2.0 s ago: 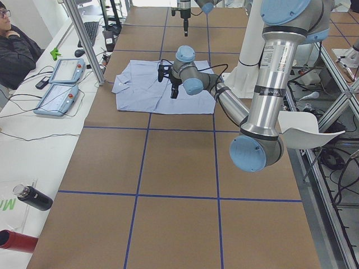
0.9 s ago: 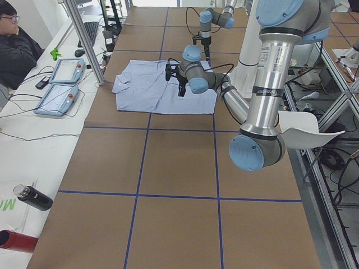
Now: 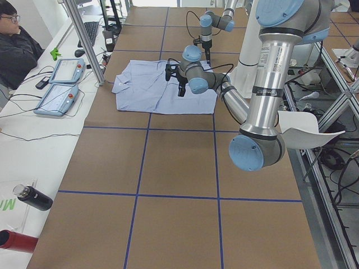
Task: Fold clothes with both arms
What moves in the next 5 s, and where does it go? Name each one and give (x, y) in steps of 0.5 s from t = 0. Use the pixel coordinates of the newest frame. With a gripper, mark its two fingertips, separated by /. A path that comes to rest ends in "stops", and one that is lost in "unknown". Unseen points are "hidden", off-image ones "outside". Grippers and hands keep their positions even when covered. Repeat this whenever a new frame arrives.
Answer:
robot's left gripper: (179, 95)/(179, 82) (179, 95)/(179, 82) (179, 96)/(179, 83) (179, 96)/(179, 83) (179, 96)/(179, 83) (179, 97)/(179, 83) (179, 97)/(179, 83) (183, 99)/(182, 86) (191, 101)/(189, 88) stops

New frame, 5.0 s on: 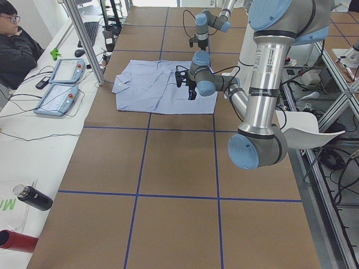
robot's left gripper: (189, 99)/(187, 86) (189, 99)/(187, 86) (189, 99)/(187, 86) (189, 99)/(187, 86) (189, 98)/(187, 86) (189, 98)/(187, 85) (189, 98)/(187, 85) (191, 99)/(189, 86) (209, 107)/(205, 95) (217, 114)/(212, 103) (216, 117)/(212, 107)

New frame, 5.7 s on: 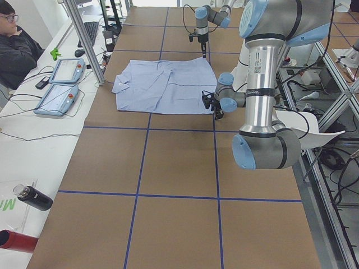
robot's left gripper: (216, 119)/(212, 111) (215, 115)/(212, 108) (214, 114)/(211, 107) (212, 115)/(209, 108) (211, 115)/(208, 109) (211, 115)/(209, 110) (211, 114)/(209, 111) (210, 113)/(210, 112) (211, 108)/(211, 108) (217, 102)/(217, 102) (221, 98)/(221, 98)
robot's right gripper: (205, 58)/(205, 58) (205, 58)/(205, 58) (205, 58)/(205, 58) (205, 58)/(205, 58) (205, 58)/(205, 58) (205, 58)/(205, 58) (205, 58)/(205, 58) (205, 58)/(205, 58) (206, 57)/(206, 57) (213, 54)/(213, 54) (214, 52)/(214, 52)

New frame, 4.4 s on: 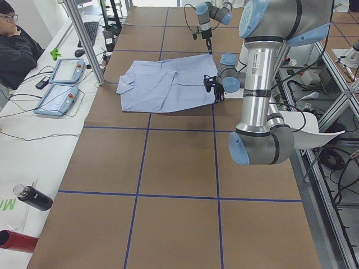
light blue shirt: (170, 85) (170, 85) (168, 86) (165, 86) (160, 86) (158, 86) (156, 85) (154, 85) (153, 85) stops
robot's left gripper: (216, 103)/(216, 103) (221, 99)/(221, 98) (214, 94)/(214, 94) (196, 93)/(196, 92) (188, 94)/(188, 94) (180, 90)/(180, 90) (170, 87)/(170, 87) (158, 85)/(158, 85) (146, 88)/(146, 88) (140, 93)/(140, 93) (137, 99)/(137, 98)
robot's right gripper: (211, 55)/(211, 54) (215, 52)/(215, 52) (204, 50)/(204, 50) (193, 49)/(193, 49) (185, 44)/(185, 44) (178, 45)/(178, 44) (171, 42)/(171, 42) (163, 38)/(163, 38) (155, 38)/(155, 38) (151, 41)/(151, 40) (147, 44)/(147, 44)

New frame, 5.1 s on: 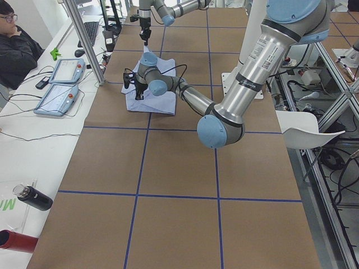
robot's left gripper: (137, 99)/(137, 99) (134, 103)/(134, 102) (133, 105)/(133, 105) (133, 105)/(133, 105) (133, 106)/(133, 106) (133, 105)/(133, 104) (134, 107)/(133, 99) (136, 101)/(135, 90) (138, 96)/(136, 84) stops
robot's right gripper: (146, 46)/(146, 46) (145, 48)/(145, 48) (146, 50)/(146, 50) (146, 51)/(146, 51) (147, 51)/(147, 51) (146, 51)/(147, 51) (144, 53)/(148, 50) (152, 53)/(157, 49) (165, 58)/(169, 54) (172, 62)/(175, 57) (174, 64)/(176, 60)

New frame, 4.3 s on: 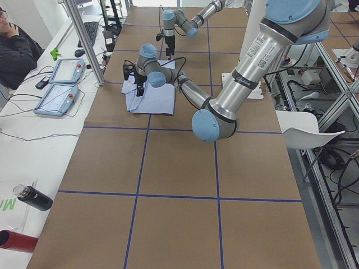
light blue shirt: (150, 87) (150, 87) (150, 87) (151, 86) (165, 81) (182, 74) (191, 71) (195, 71) stops
robot's left gripper: (138, 96)/(136, 84) (138, 95)/(137, 83) (139, 94)/(137, 82) (139, 94)/(137, 82) (139, 94)/(138, 82) (144, 95)/(142, 83) (146, 95)/(144, 83) (147, 95)/(145, 83) (160, 94)/(158, 82) (180, 92)/(177, 81) (191, 94)/(187, 84)
robot's right gripper: (170, 60)/(173, 56) (173, 63)/(176, 58) (175, 63)/(175, 62) (175, 61)/(176, 60) (193, 52)/(193, 52) (216, 50)/(216, 50) (227, 51)/(227, 51) (230, 48)/(230, 48) (223, 49)/(225, 46) (199, 43)/(203, 41) (187, 37)/(190, 36)

